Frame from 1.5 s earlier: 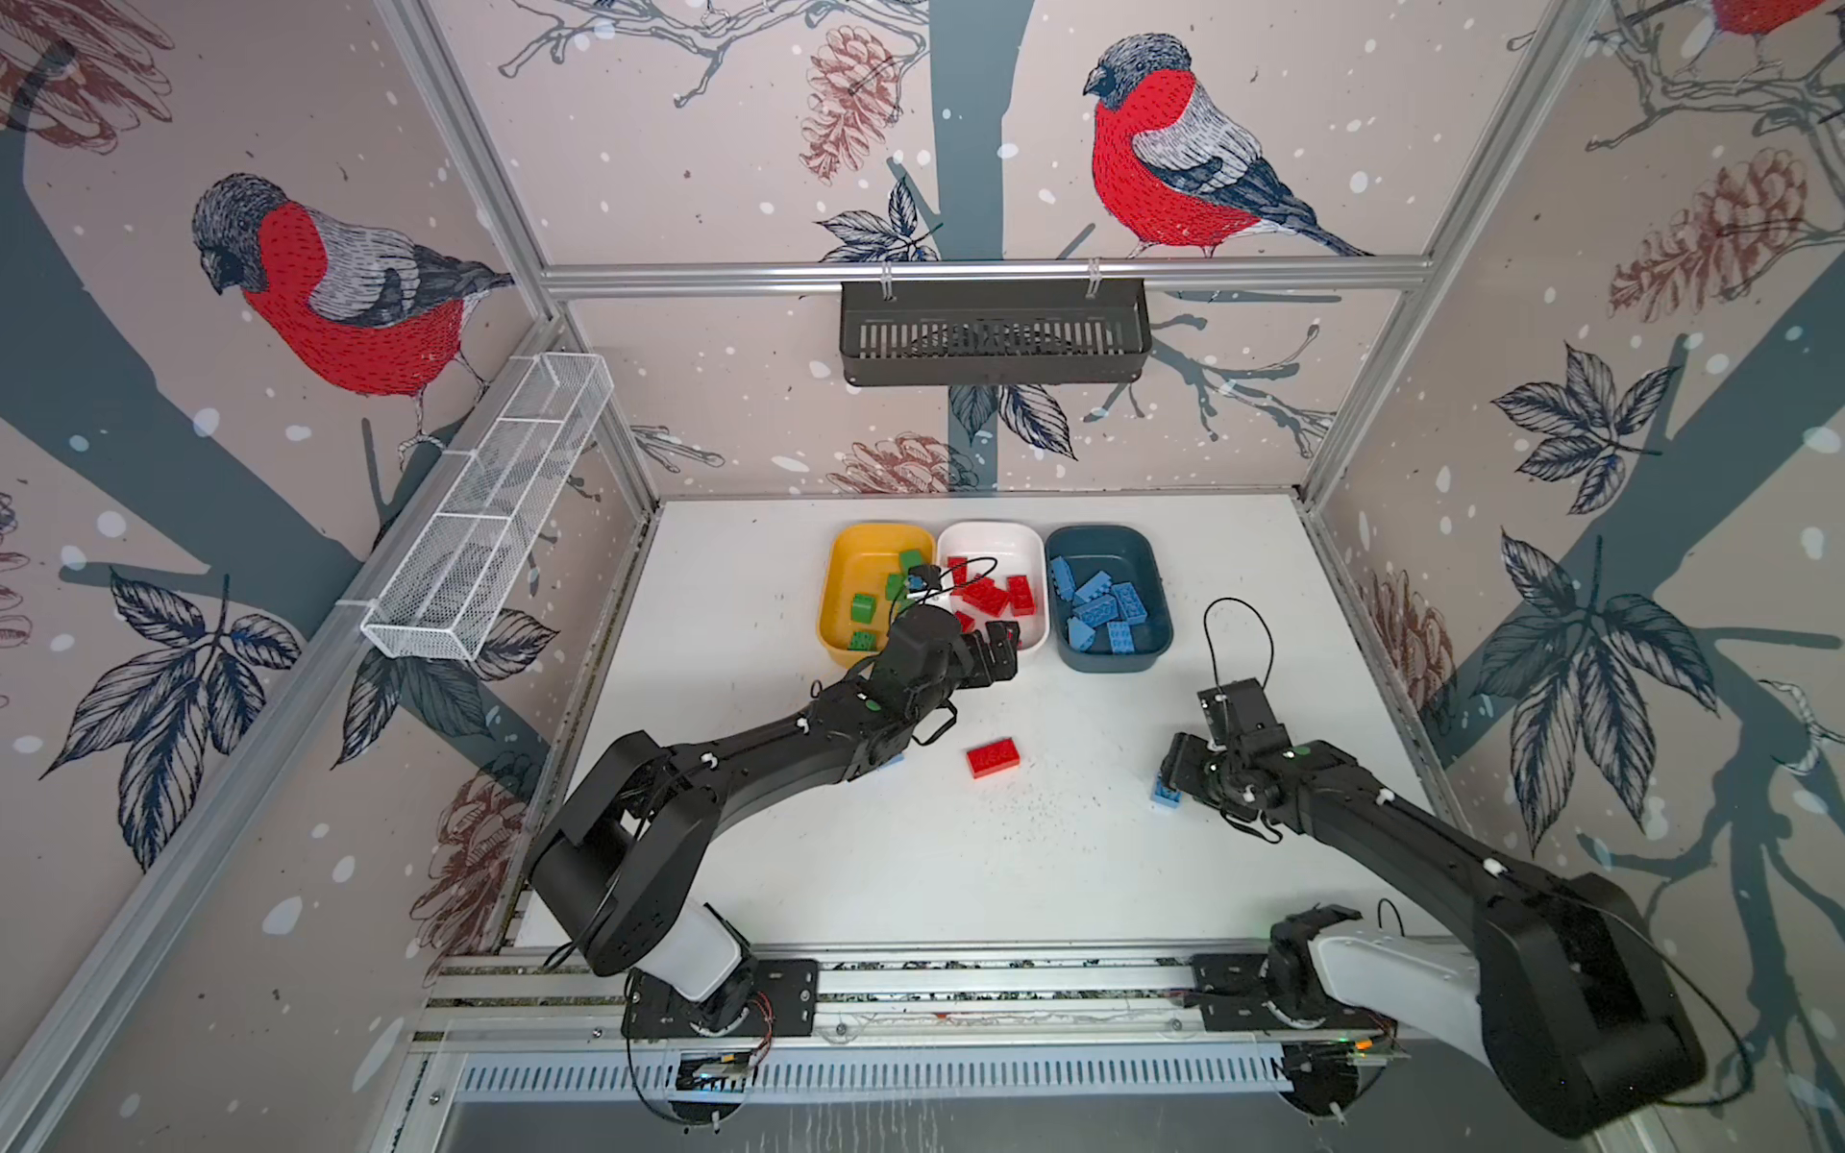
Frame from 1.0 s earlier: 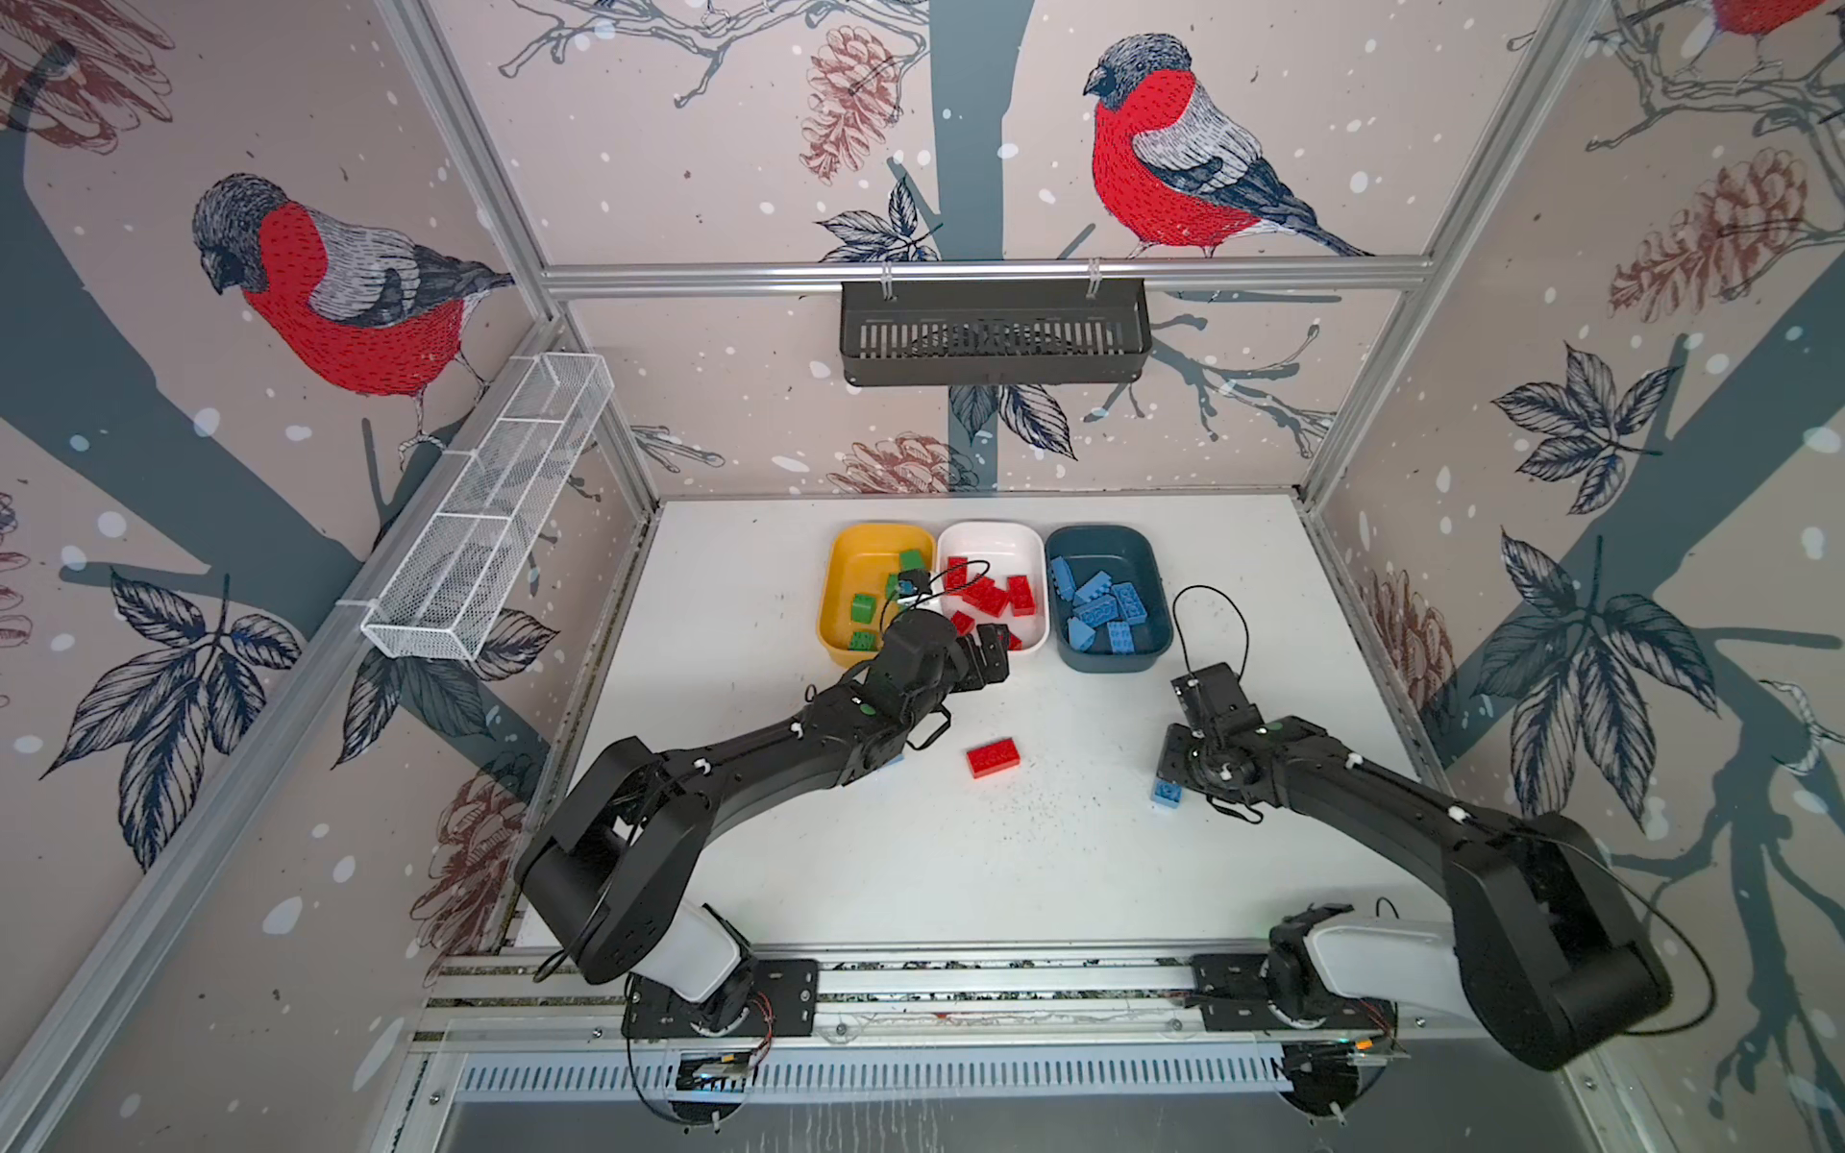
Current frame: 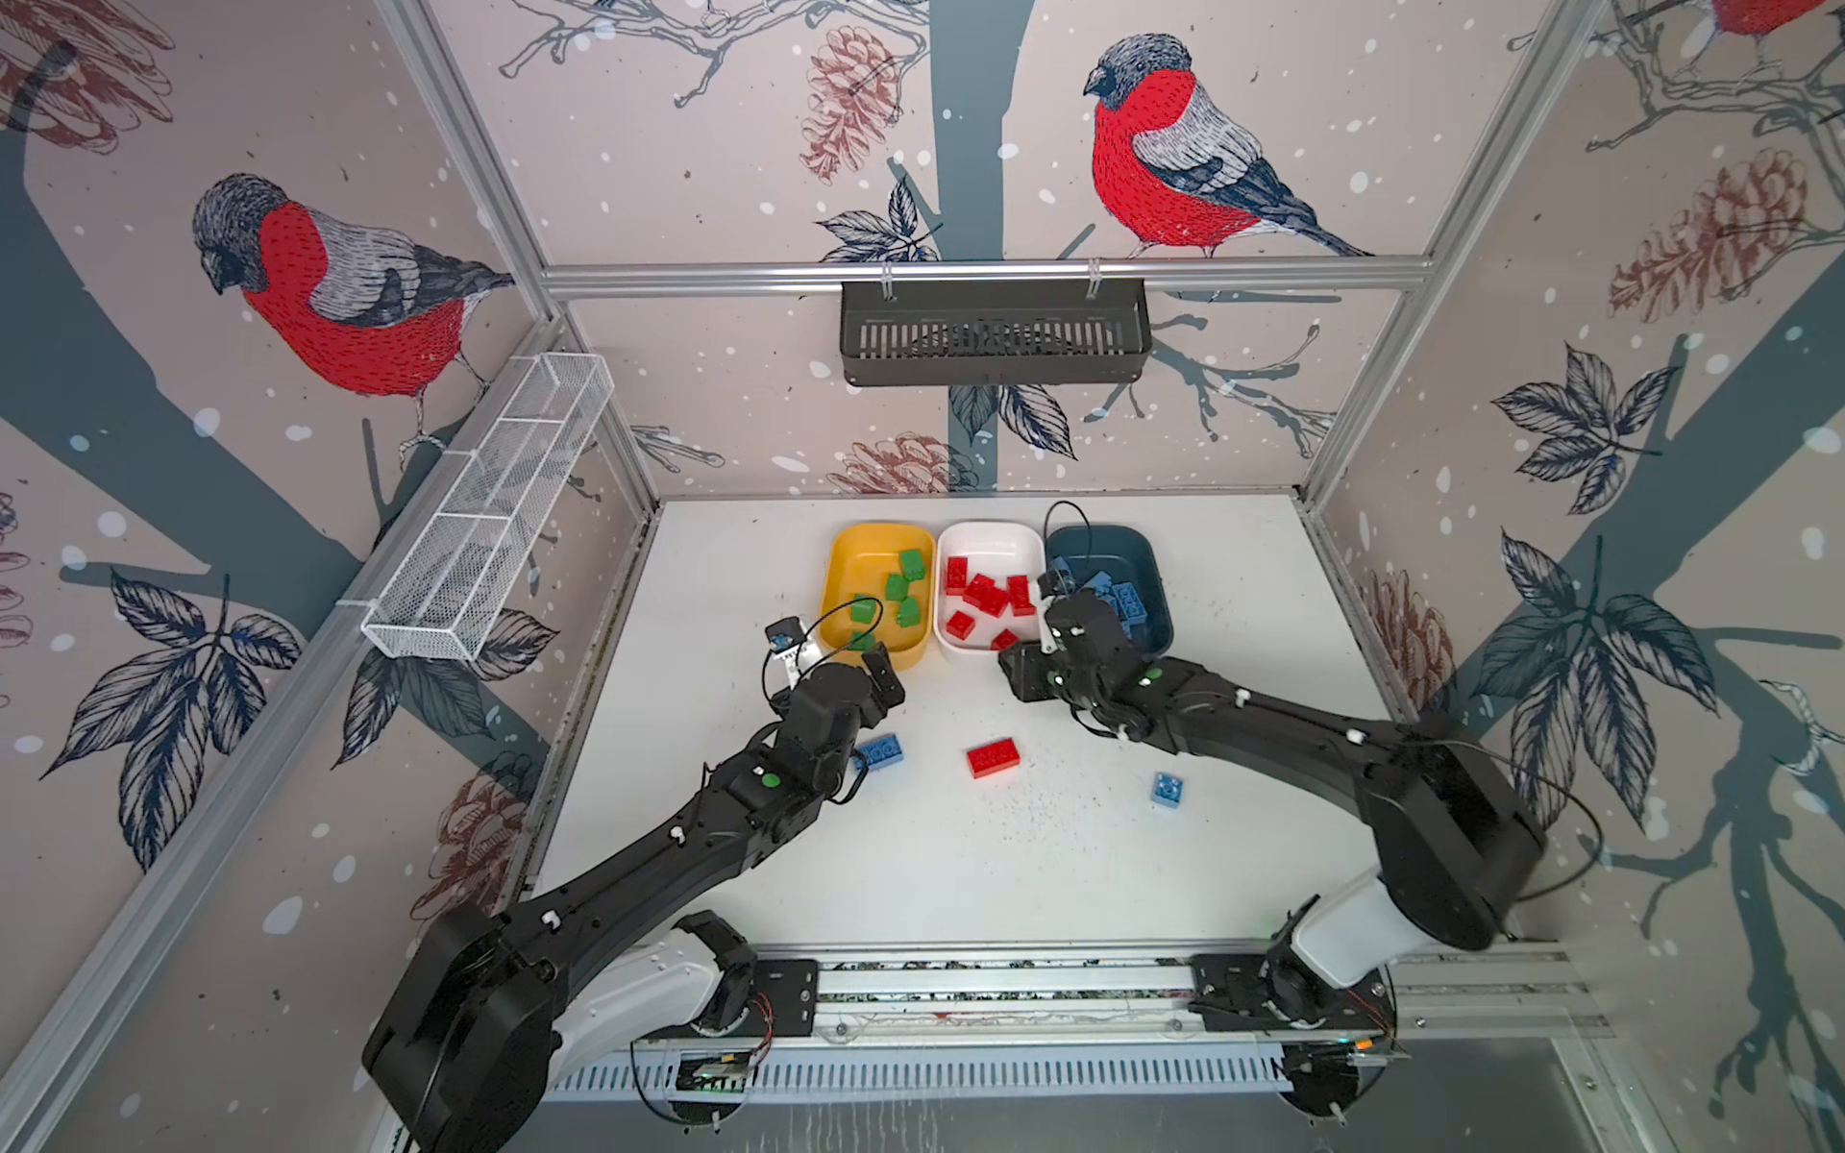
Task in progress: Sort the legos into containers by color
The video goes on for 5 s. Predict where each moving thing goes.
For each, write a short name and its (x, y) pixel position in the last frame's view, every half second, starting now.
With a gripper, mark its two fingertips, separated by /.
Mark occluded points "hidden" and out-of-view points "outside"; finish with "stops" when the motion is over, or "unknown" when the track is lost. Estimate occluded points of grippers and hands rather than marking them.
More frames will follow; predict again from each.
red lego brick: (992, 758) (992, 758) (992, 758) hidden hidden hidden hidden hidden hidden (973, 613) (969, 610)
left gripper: (879, 649)/(902, 698) (867, 671)/(888, 717) (855, 694)/(873, 736) (865, 700)/(879, 738) (886, 694)/(897, 728) (891, 689)/(903, 724) (891, 691)/(905, 724) (891, 705)/(900, 732) (894, 712)/(902, 741) (900, 720)/(909, 749) (909, 732)/(917, 761)
right gripper: (1003, 660)/(1018, 692) (954, 641)/(970, 675) (905, 622)/(922, 658) (918, 671)/(933, 712) (965, 753)/(977, 799) (961, 761)/(972, 801) (966, 760)/(975, 799) (971, 750)/(980, 785) (972, 674)/(979, 709) (963, 599)/(972, 634) (963, 600)/(973, 642)

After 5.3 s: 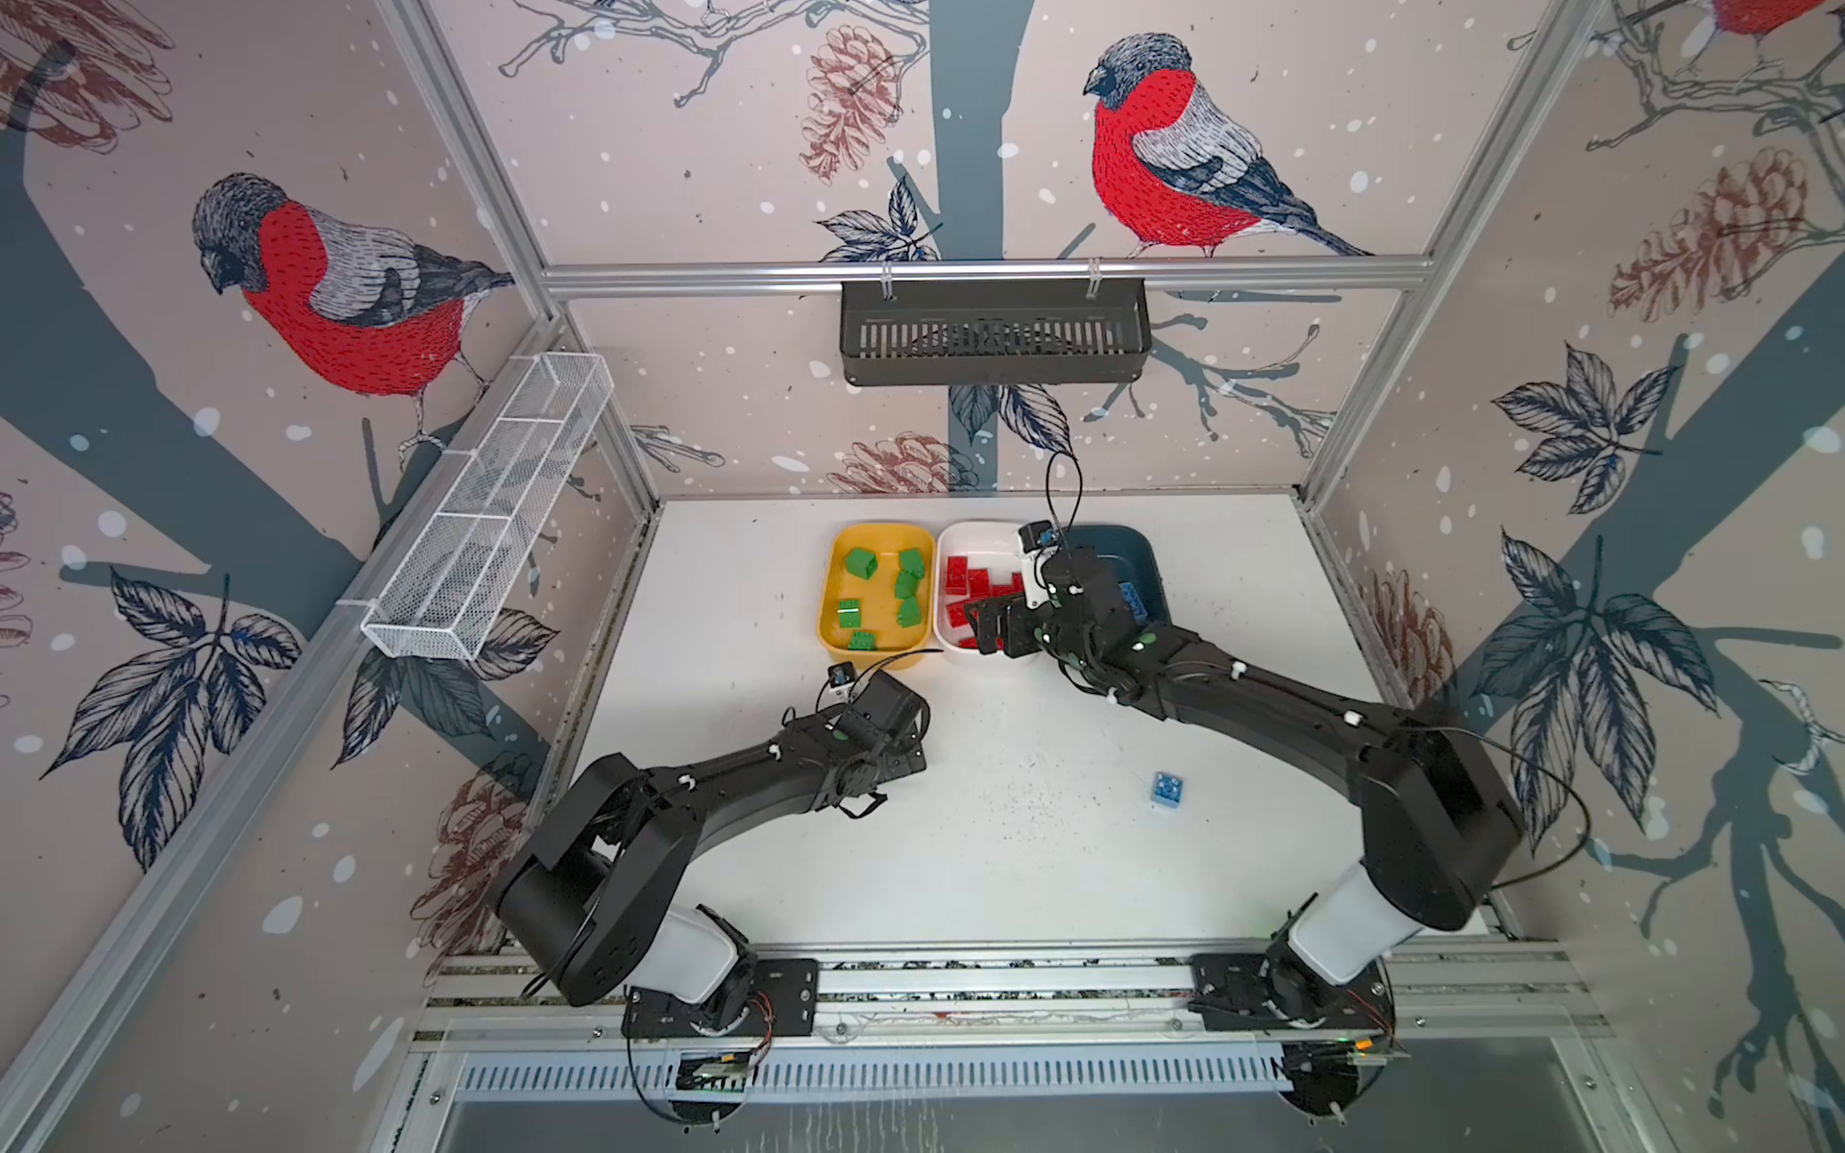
left gripper: (911, 738)/(920, 767) (920, 741)/(925, 770) (937, 734)/(940, 765) (980, 700)/(983, 729) (1067, 623)/(1067, 654) (1118, 574)/(1116, 605) (1140, 560)/(1143, 592) (1150, 559)/(1150, 597) (1121, 591)/(1113, 634) (1078, 608)/(1067, 654) (1046, 612)/(1039, 658)
right gripper: (972, 605)/(980, 651) (1046, 611)/(1046, 655) (1104, 621)/(1098, 667) (1116, 643)/(1110, 686) (1147, 649)/(1130, 686) (1173, 654)/(1159, 695) (1168, 692)/(1162, 735) (1156, 724)/(1156, 767) (1150, 761)/(1156, 796) (1153, 767)/(1150, 798) (1147, 744)/(1144, 775)

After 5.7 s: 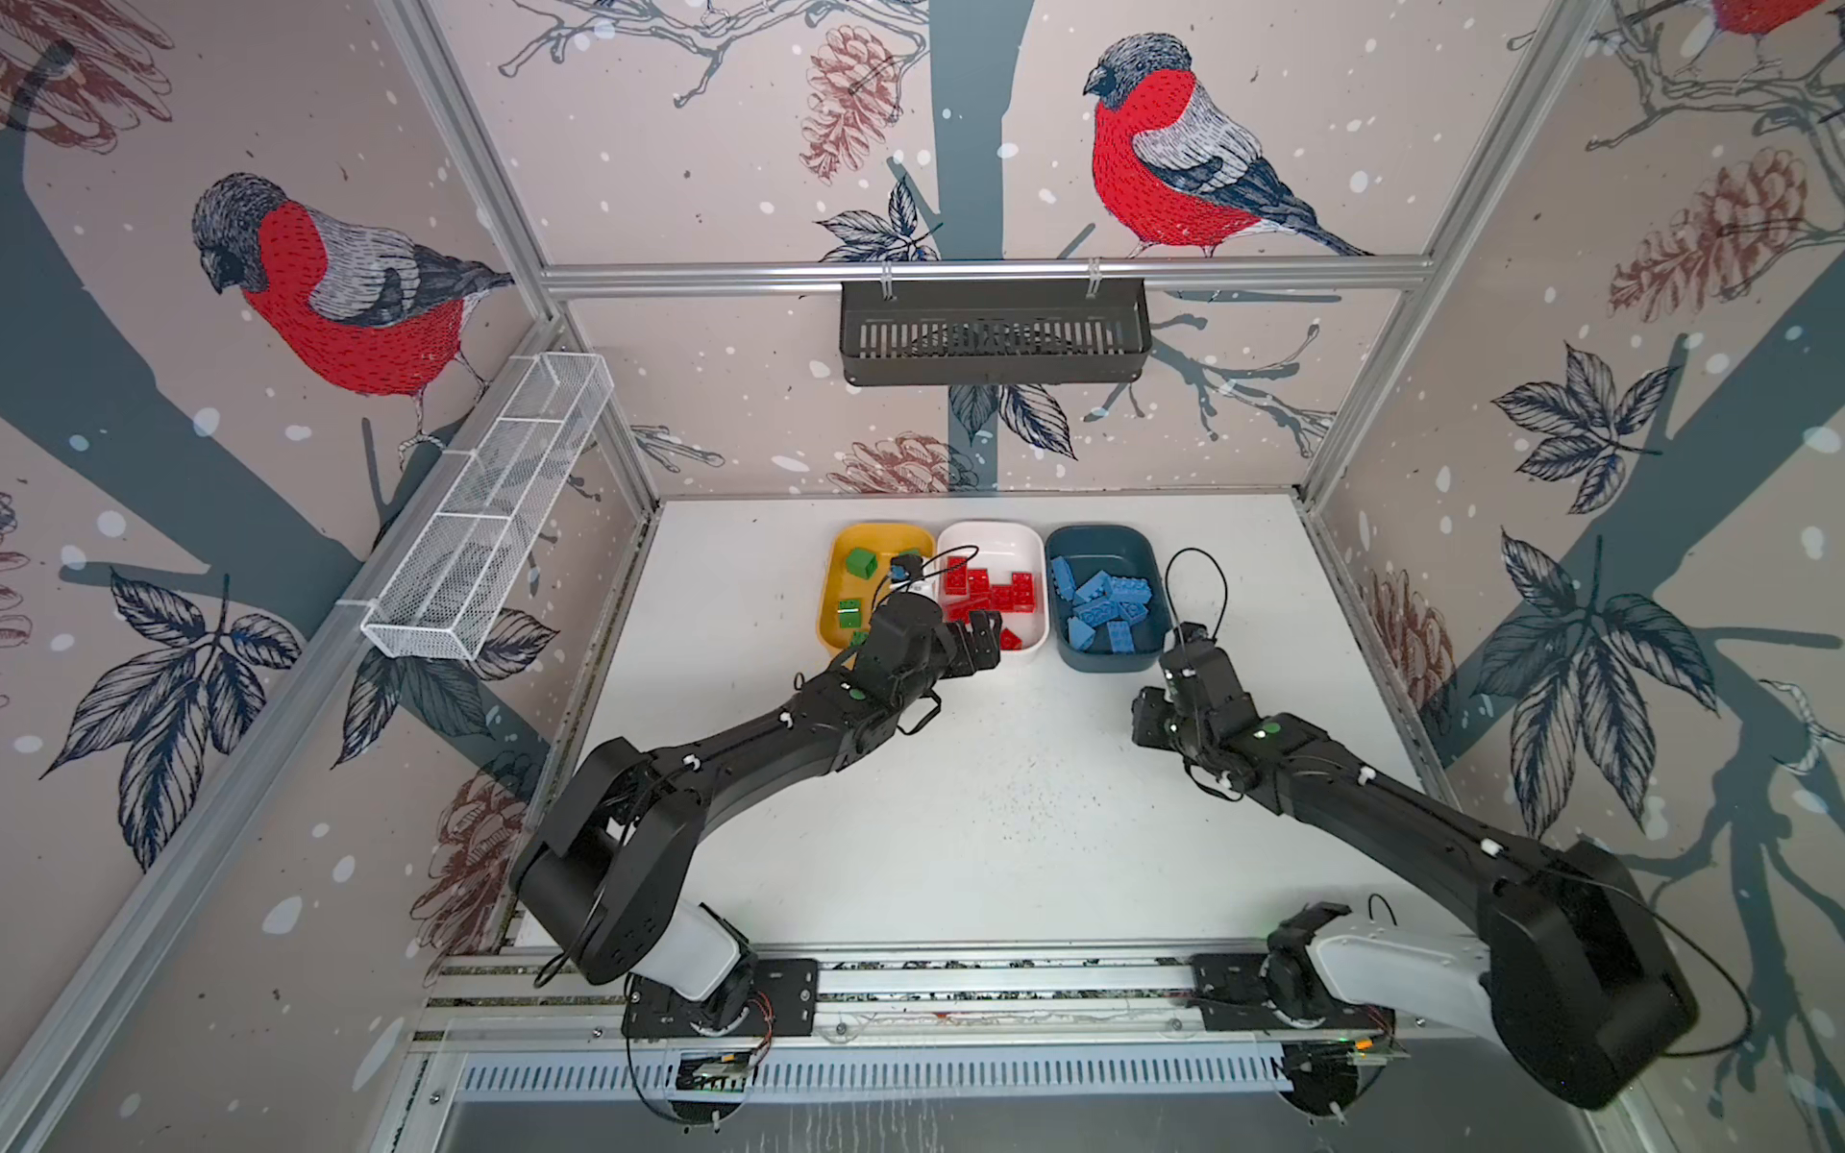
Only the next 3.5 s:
left gripper: (997, 617)/(997, 663) (932, 631)/(947, 680) (895, 639)/(916, 688) (855, 645)/(876, 688) (795, 649)/(820, 686) (752, 650)/(782, 683) (718, 667)/(778, 676) (680, 695)/(781, 675)
right gripper: (1139, 709)/(1136, 741) (1118, 613)/(1115, 642) (1101, 578)/(1100, 608) (1097, 575)/(1095, 615) (1182, 617)/(1166, 659) (1238, 654)/(1215, 696) (1225, 654)/(1206, 702) (1219, 637)/(1202, 686)

